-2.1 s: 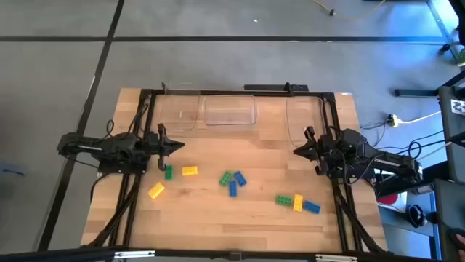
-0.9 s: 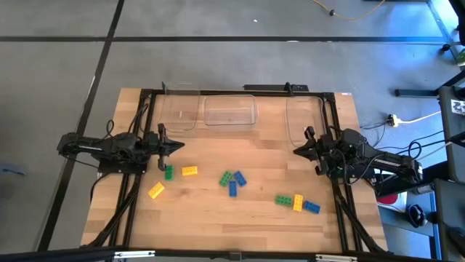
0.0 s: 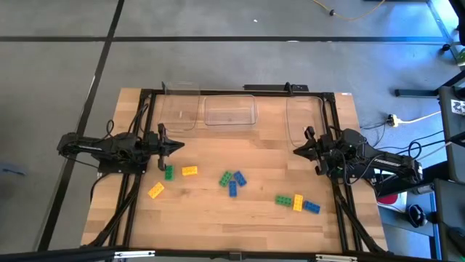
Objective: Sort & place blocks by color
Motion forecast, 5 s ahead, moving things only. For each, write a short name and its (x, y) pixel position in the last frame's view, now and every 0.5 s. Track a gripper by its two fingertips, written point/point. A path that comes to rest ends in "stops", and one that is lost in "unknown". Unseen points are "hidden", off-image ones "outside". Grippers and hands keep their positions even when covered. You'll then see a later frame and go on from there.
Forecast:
robot's right gripper: (294, 153)/(293, 152) (294, 153)/(293, 152) (294, 153)/(293, 152) (294, 152)/(293, 151) (334, 129)/(333, 127) (336, 116)/(336, 115) (286, 116)/(285, 115) (284, 155)/(283, 148) (292, 187)/(294, 177) (295, 201)/(298, 191) (284, 210)/(285, 200)

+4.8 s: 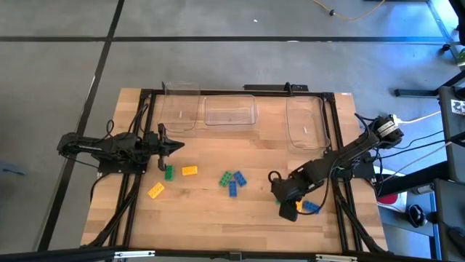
robot's right gripper: (284, 210)/(286, 201) (283, 208)/(284, 197) (278, 206)/(278, 196) (279, 208)/(280, 198) (281, 211)/(281, 199) (282, 214)/(281, 201) (281, 207)/(281, 193) (286, 205)/(287, 192) stops

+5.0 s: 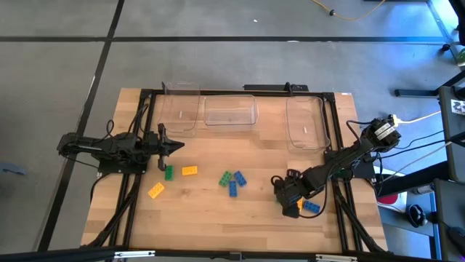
green brick: (283, 200) hidden hidden hidden hidden hidden hidden (280, 190) (271, 179) (272, 138) (295, 109)
robot's right gripper: (283, 203)/(285, 190) (283, 202)/(284, 189) (284, 200)/(285, 188) (286, 201)/(286, 189) (287, 201)/(287, 189) (287, 199)/(287, 192) (288, 202)/(288, 197) (278, 194)/(278, 189) (268, 182)/(268, 178) (264, 135)/(265, 132) (298, 114)/(301, 112)

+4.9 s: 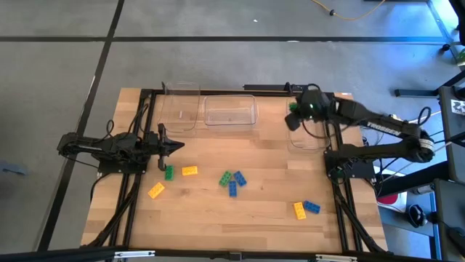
green brick: (294, 108) (298, 113) (301, 117) (302, 121) stops
robot's left gripper: (185, 145)/(185, 145) (185, 145)/(185, 145) (185, 145)/(185, 145) (185, 145)/(185, 145) (185, 145)/(185, 145) (185, 145)/(185, 145) (178, 139)/(178, 139) (182, 125)/(183, 129) (187, 125)/(190, 136) (178, 138)/(184, 144) (169, 156)/(179, 159)
robot's right gripper: (291, 111)/(295, 108) (303, 123)/(306, 121) (299, 120)/(303, 119) (298, 120)/(305, 118) (290, 116)/(298, 113) (279, 135)/(276, 128) (266, 154)/(265, 142) stops

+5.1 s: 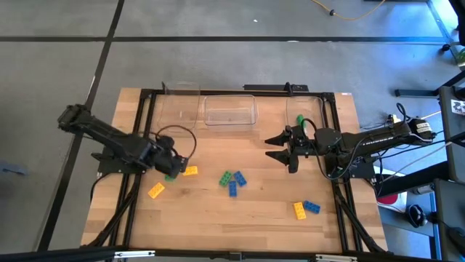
green brick: (169, 172) hidden hidden hidden (178, 170) (195, 171) (212, 171) (222, 172) (224, 175) (237, 173) (270, 153)
robot's left gripper: (169, 158)/(179, 161) (163, 169)/(174, 169) (164, 173)/(175, 173) (164, 174)/(172, 175) (177, 164)/(181, 165) (202, 163)/(203, 165) (216, 170)/(215, 172) (226, 175)/(224, 177) (225, 175)/(224, 177) (223, 164)/(220, 167) (204, 120)/(204, 127)
robot's right gripper: (266, 153)/(265, 142) (265, 153)/(265, 142) (265, 153)/(265, 142) (265, 153)/(265, 142) (266, 151)/(265, 140) (254, 159)/(252, 145) (234, 171)/(230, 156) (226, 177)/(222, 161) (226, 179)/(224, 173) (244, 176)/(241, 170) (278, 158)/(278, 153)

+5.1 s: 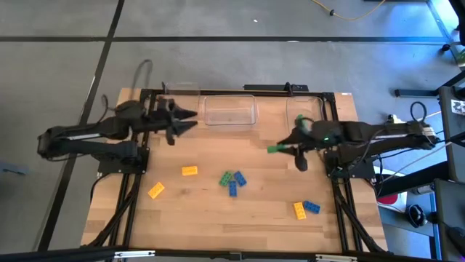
green brick: (276, 148) (276, 138) (289, 110) hidden hidden (299, 127) (299, 127) hidden hidden hidden hidden
robot's left gripper: (197, 113)/(197, 122) (195, 122)/(195, 131) (195, 120)/(195, 130) (194, 120)/(195, 129) (194, 120)/(195, 129) (194, 118)/(195, 127) (194, 119)/(195, 128) (194, 119)/(195, 127) (208, 139)/(210, 146) (223, 169)/(230, 175) (224, 172)/(231, 178)
robot's right gripper: (277, 150)/(278, 145) (279, 139)/(279, 134) (291, 111)/(294, 108) (297, 123)/(301, 122) (296, 125)/(300, 124) (293, 118)/(303, 114) (275, 120)/(278, 112) stops

